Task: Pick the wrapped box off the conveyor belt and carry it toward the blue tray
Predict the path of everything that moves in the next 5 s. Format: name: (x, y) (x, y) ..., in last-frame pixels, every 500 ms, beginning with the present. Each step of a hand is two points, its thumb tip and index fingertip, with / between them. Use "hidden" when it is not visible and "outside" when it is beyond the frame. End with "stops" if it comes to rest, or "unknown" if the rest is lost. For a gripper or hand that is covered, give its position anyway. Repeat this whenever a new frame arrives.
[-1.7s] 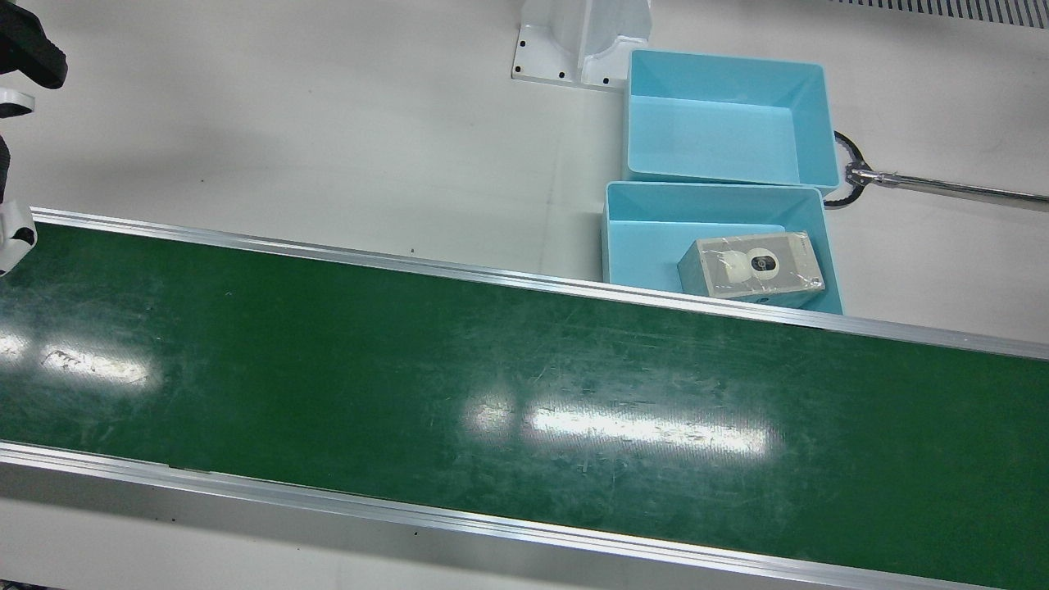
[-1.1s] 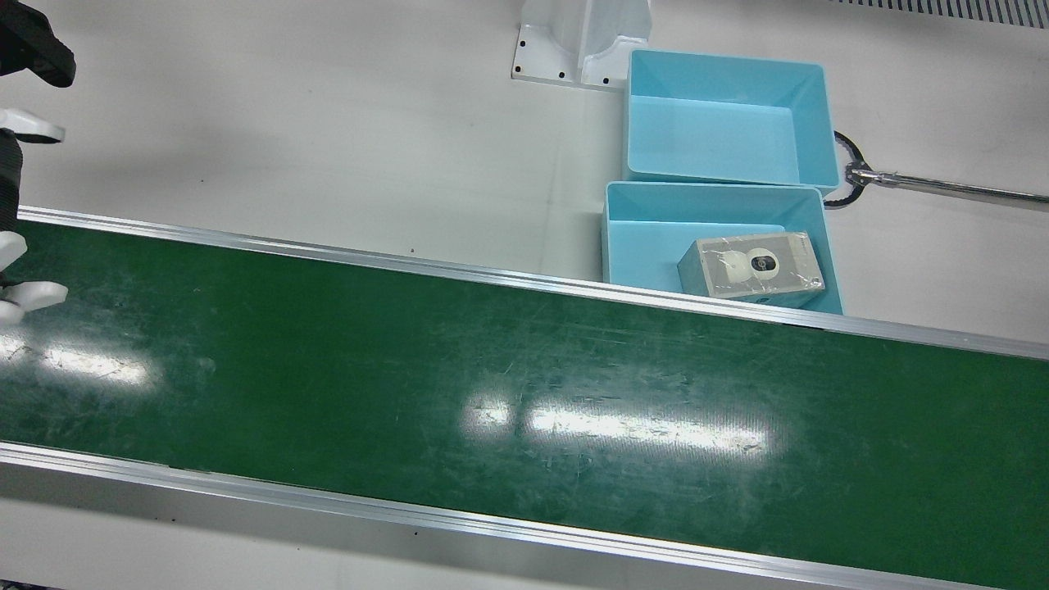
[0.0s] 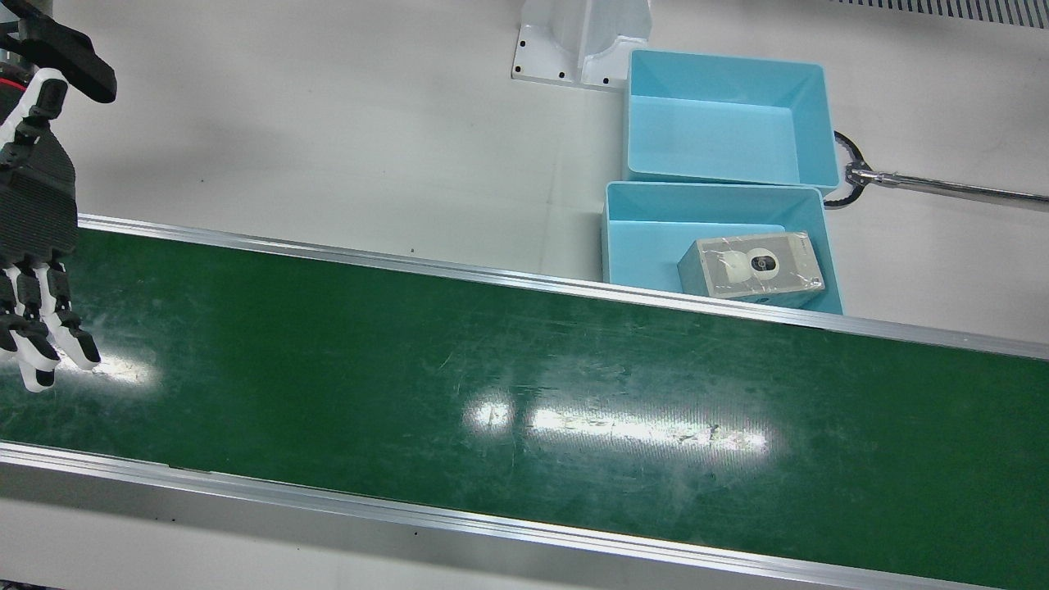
white plastic-wrapped box: hidden hidden hidden hidden hidden hidden hidden hidden (1046, 415) (1034, 410) (1018, 404)
five-fingered robot hand: (57, 82)/(95, 361) (71, 84)/(104, 349) (83, 89)/(108, 342) (83, 92)/(98, 340) (67, 89)/(81, 338) (54, 86)/(68, 336) (50, 85)/(65, 336) (42, 85)/(58, 336) (34, 85)/(50, 336) (26, 84)/(42, 336) (18, 82)/(34, 337)

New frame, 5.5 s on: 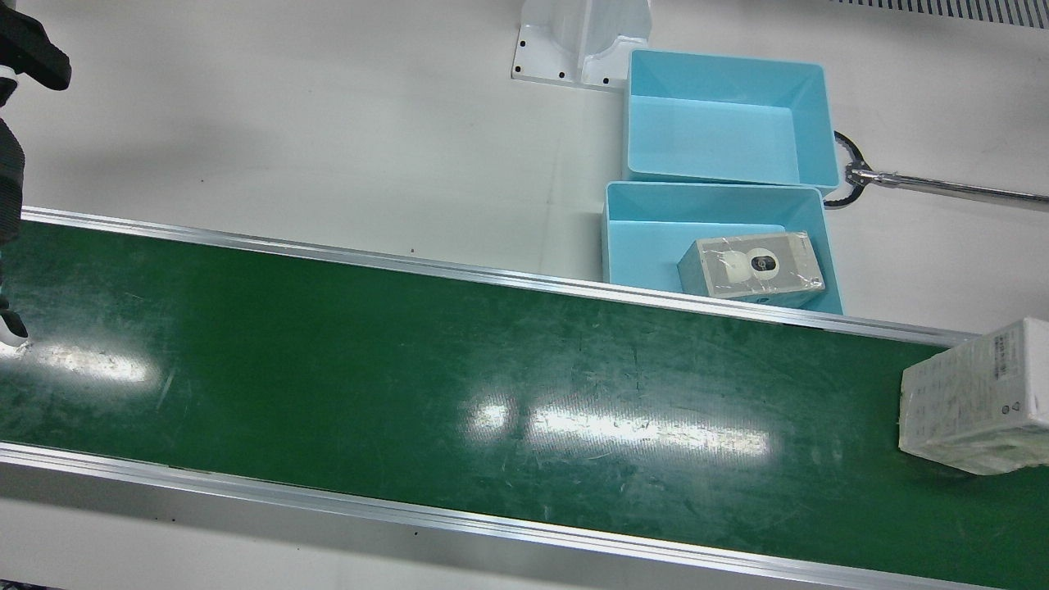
white plastic-wrapped box: (1000, 397) (975, 392) (948, 388) (917, 383) (886, 378) (853, 374) (821, 369) (793, 365) (765, 361) (729, 356) (691, 350)
five-fingered robot hand: (10, 80)/(25, 338) (6, 77)/(22, 339) (3, 75)/(21, 339) outside outside outside (207, 215)/(170, 357) (219, 197)/(175, 372) (233, 176)/(181, 388) (247, 172)/(200, 388) (262, 171)/(221, 385)

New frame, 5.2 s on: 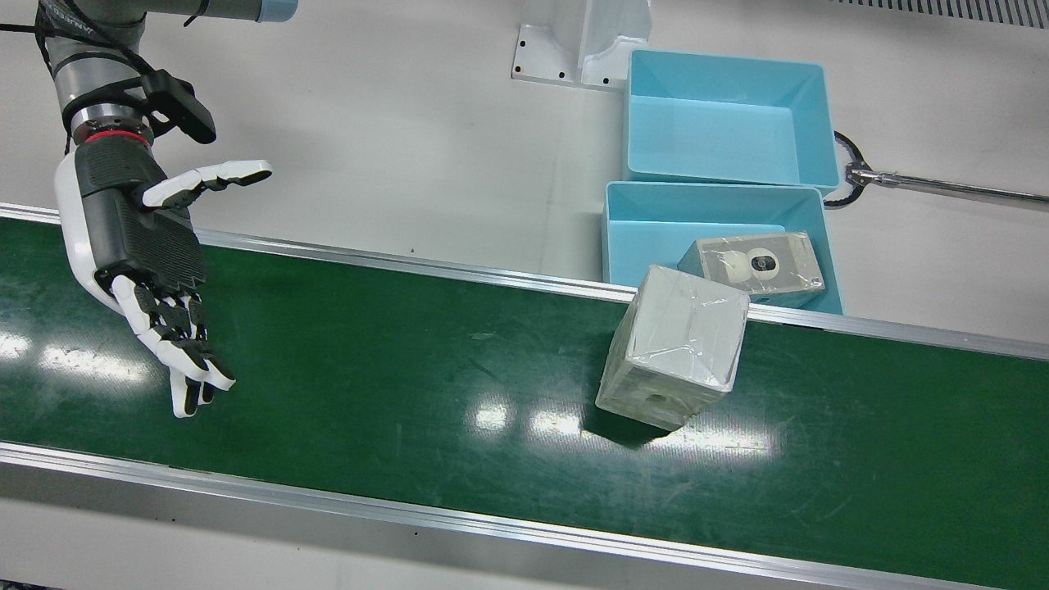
white plastic-wrapped box: (672, 347) (642, 343) (613, 339) (581, 335) (549, 330) (516, 326) (482, 321) (448, 317) (414, 312) (386, 304) (374, 265)
five-fingered robot hand: (269, 170)/(231, 383) (265, 170)/(228, 378) (261, 170)/(226, 372) (258, 172)/(225, 365) (257, 174)/(225, 356) (256, 176)/(225, 347) (268, 182)/(237, 350) (288, 190)/(257, 358) (310, 200)/(281, 367) (335, 212)/(316, 373) (322, 179)/(331, 326)

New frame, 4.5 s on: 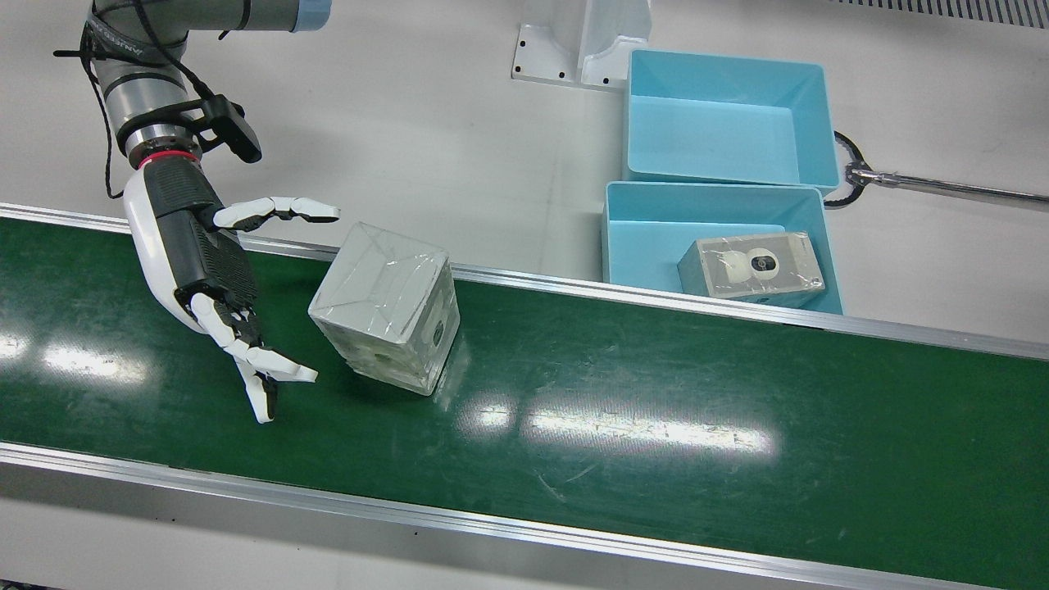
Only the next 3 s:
white plastic-wrapped box: (387, 308) (375, 268) (364, 229) (357, 190) (490, 179) (623, 168) (695, 162)
five-fingered robot hand: (336, 215)/(315, 377) (323, 182)/(330, 330) (311, 150)/(345, 283) (303, 118)/(364, 237) (455, 114)/(506, 229) (608, 110)/(649, 221) (690, 108)/(726, 216)

